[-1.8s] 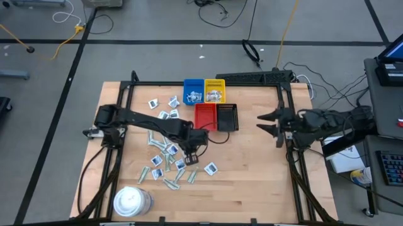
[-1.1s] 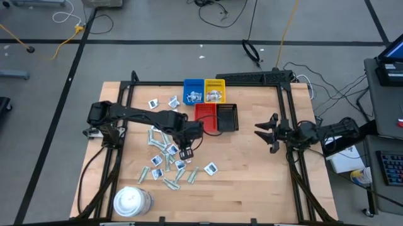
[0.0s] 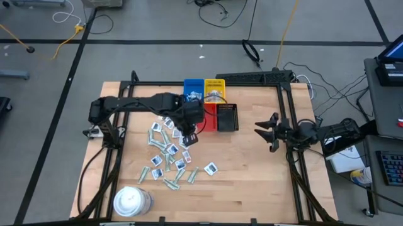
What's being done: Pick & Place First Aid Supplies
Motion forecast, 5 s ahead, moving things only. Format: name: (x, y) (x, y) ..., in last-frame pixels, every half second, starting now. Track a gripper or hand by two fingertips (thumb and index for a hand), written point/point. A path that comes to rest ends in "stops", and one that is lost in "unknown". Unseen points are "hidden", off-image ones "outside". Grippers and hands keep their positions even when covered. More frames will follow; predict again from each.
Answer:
human hand: outside outside outside (151, 225)/(142, 223) (157, 225)/(147, 222) (170, 223)/(160, 217) (184, 216)/(175, 210) (175, 221)/(166, 214) (159, 225)/(150, 224) (156, 225)/(147, 224) outside
robot's left gripper: (193, 132)/(193, 132) (224, 113)/(224, 113) (231, 86)/(231, 86) (205, 46)/(205, 46) (192, 59)/(192, 59) (191, 77)/(191, 77) (193, 90)/(193, 90) (194, 98)/(194, 98) (193, 96)/(198, 99) (187, 94)/(194, 99) (185, 104)/(191, 111)

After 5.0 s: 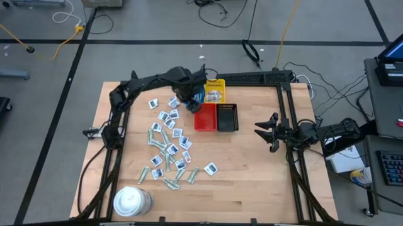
robot's left gripper: (185, 104)/(191, 111) (178, 125)/(184, 133) (171, 139)/(177, 147) (171, 147)/(177, 154) (172, 148)/(177, 155) (175, 151)/(175, 152) (173, 150)/(173, 150) (170, 143)/(170, 143) (169, 118)/(170, 118) (181, 100)/(181, 100) (190, 95)/(190, 95)

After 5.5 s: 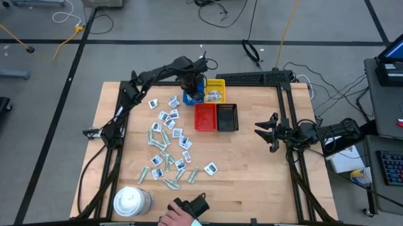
robot's left gripper: (190, 95)/(193, 98) (189, 94)/(195, 99) (188, 105)/(194, 111) (189, 123)/(195, 130) (177, 147)/(182, 155) (175, 155)/(179, 164) (179, 155)/(183, 163) (181, 159)/(183, 164) (181, 160)/(182, 160) (181, 158)/(181, 159) (183, 143)/(183, 143)

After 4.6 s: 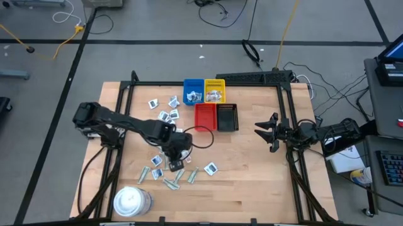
robot's left gripper: (180, 159)/(180, 159) (183, 135)/(183, 135) (178, 109)/(178, 109) (186, 93)/(186, 93) (190, 89)/(190, 89) (193, 88)/(194, 89) (191, 88)/(197, 92) (190, 90)/(197, 96) (192, 104)/(198, 112) (184, 128)/(186, 138) (180, 130)/(182, 141)

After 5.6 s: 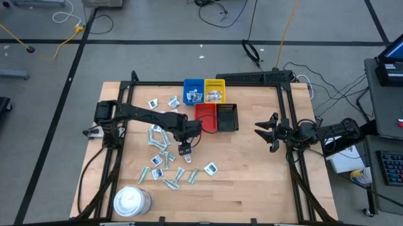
robot's left gripper: (185, 136)/(187, 146) (184, 139)/(186, 145) (184, 143)/(184, 143) (180, 140)/(180, 140) (169, 140)/(169, 140) (181, 117)/(181, 117) (188, 93)/(188, 93) (194, 92)/(194, 92) (194, 90)/(199, 93) (189, 91)/(197, 95) (185, 98)/(192, 101)

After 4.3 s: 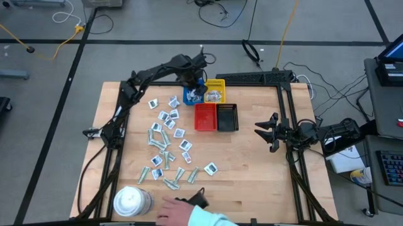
robot's left gripper: (192, 91)/(199, 95) (186, 92)/(193, 95) (181, 112)/(188, 116) (165, 137)/(172, 141) (155, 151)/(163, 155) (150, 154)/(158, 159) (155, 155)/(161, 160) (159, 159)/(159, 159) (160, 162)/(160, 162) (159, 160)/(159, 160) (168, 144)/(168, 144)

